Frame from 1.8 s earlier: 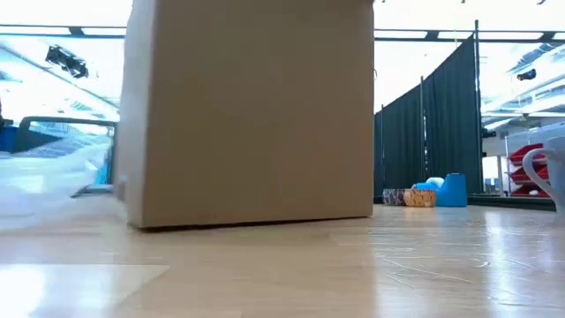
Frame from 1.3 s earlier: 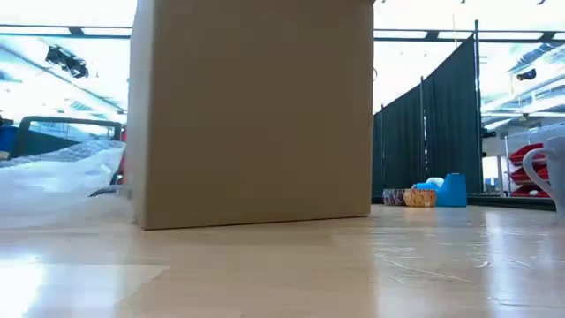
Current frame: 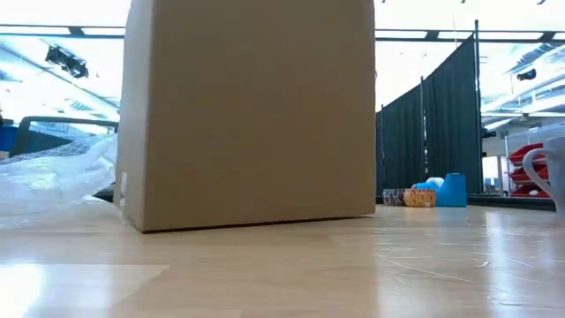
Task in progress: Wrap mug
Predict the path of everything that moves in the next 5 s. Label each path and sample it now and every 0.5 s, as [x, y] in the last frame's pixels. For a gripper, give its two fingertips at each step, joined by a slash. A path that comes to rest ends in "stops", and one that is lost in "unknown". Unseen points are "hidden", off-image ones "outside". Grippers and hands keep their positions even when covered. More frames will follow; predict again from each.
brown cardboard box: [249, 106] [324, 105] [339, 105] [322, 106] [323, 107] [332, 108] [359, 108] [410, 108] [421, 108] [429, 108] [429, 108]
clear bubble wrap sheet: [58, 187] [73, 190] [79, 192] stops
left gripper: outside outside outside outside outside [83, 28]/[88, 24] [151, 75]/[155, 70] [257, 67]/[253, 64] [256, 67]/[253, 65] [244, 76]/[241, 72] outside

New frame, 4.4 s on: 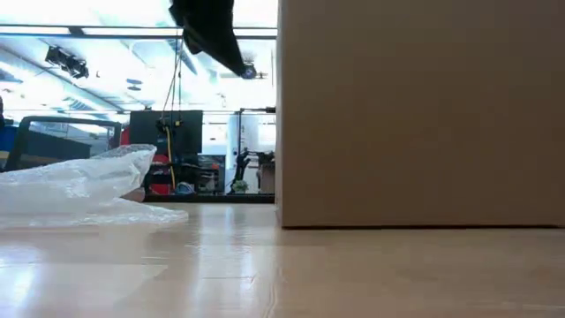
brown cardboard box: [429, 108] [429, 108] [429, 108] [400, 107] [351, 106] [302, 105] [274, 105] [258, 104] stops
left gripper: [244, 76]/[241, 72] outside outside outside outside outside outside outside outside outside [226, 122]/[222, 117]

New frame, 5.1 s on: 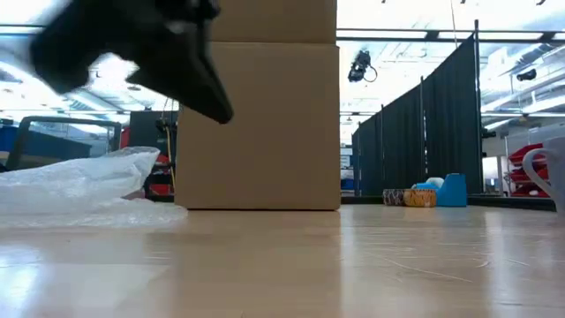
left gripper: [226, 122]/[222, 117] [244, 164]/[242, 159] [281, 174]/[278, 171] [301, 169]/[297, 165] [313, 166]/[309, 163] [327, 168]/[323, 164] [353, 151]/[349, 149] [365, 137]/[360, 135] [371, 128]/[366, 127] [374, 123]/[370, 122] [374, 123]/[370, 122]
right gripper: outside outside outside outside [389, 108]/[385, 98] [455, 73]/[450, 64] outside outside outside [563, 167]/[562, 160] [563, 163]/[556, 157]

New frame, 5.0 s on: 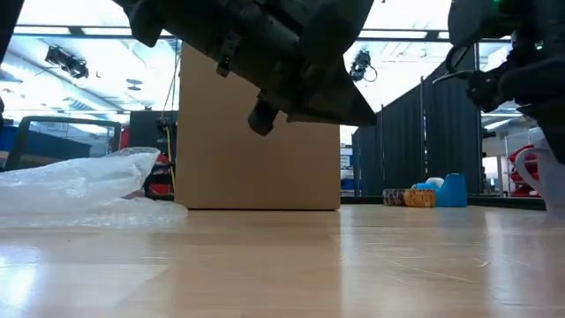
white mug: [553, 174] [539, 172] [494, 169] [440, 165] [433, 163] [423, 164] stops
left gripper: [374, 123]/[370, 122] [374, 123]/[370, 122] [375, 123]/[370, 122] [381, 120]/[376, 119] [394, 110]/[389, 110] [408, 96]/[402, 97] [397, 93]/[390, 97] [341, 79]/[330, 94] [216, 64]/[212, 65] [116, 106]/[117, 55] [100, 220]/[104, 212]
right gripper: [563, 163]/[556, 157] [537, 162]/[533, 155] [483, 154]/[482, 147] [433, 145]/[433, 139] [427, 144]/[428, 138] [418, 143]/[420, 137] [421, 135]/[423, 129] [440, 97]/[436, 92] [427, 25]/[433, 18] outside outside

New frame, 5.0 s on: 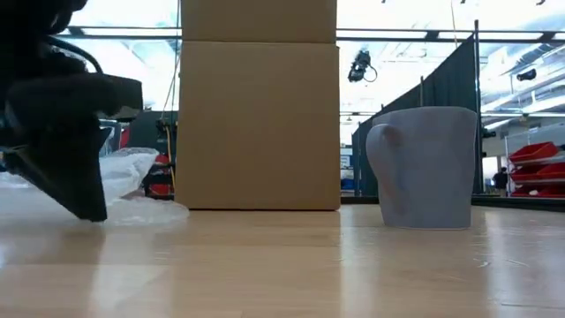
clear bubble wrap sheet: [81, 193] [102, 194] [163, 116] [187, 117] [138, 108] [139, 97] [218, 88] [46, 66] [119, 128] [202, 149] [252, 163]
left gripper: [100, 220]/[104, 212] [150, 193]/[154, 187] outside outside outside outside outside outside outside outside outside

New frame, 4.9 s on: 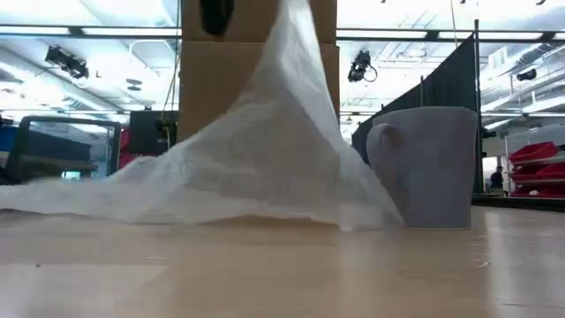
clear bubble wrap sheet: [252, 162] [252, 168] [257, 174] [285, 173] [325, 164] [331, 155] [344, 181] [221, 115] [322, 168] [291, 180] [334, 191]
white mug: [423, 167] [423, 167] [423, 167] [424, 167] [438, 152] [468, 113] [461, 4] hidden hidden hidden hidden
left gripper: outside [313, 31]/[306, 37] [330, 83]/[308, 83] [346, 67]/[313, 86] [343, 2]/[329, 53] [347, 0]/[338, 41] [359, 9]/[342, 66] outside [375, 0]/[346, 0] outside [459, 0]/[424, 0]
right gripper: outside [499, 26]/[473, 42] [493, 70]/[458, 91] [487, 105]/[456, 121] [479, 115]/[465, 116] [488, 66]/[481, 64] outside outside outside outside outside

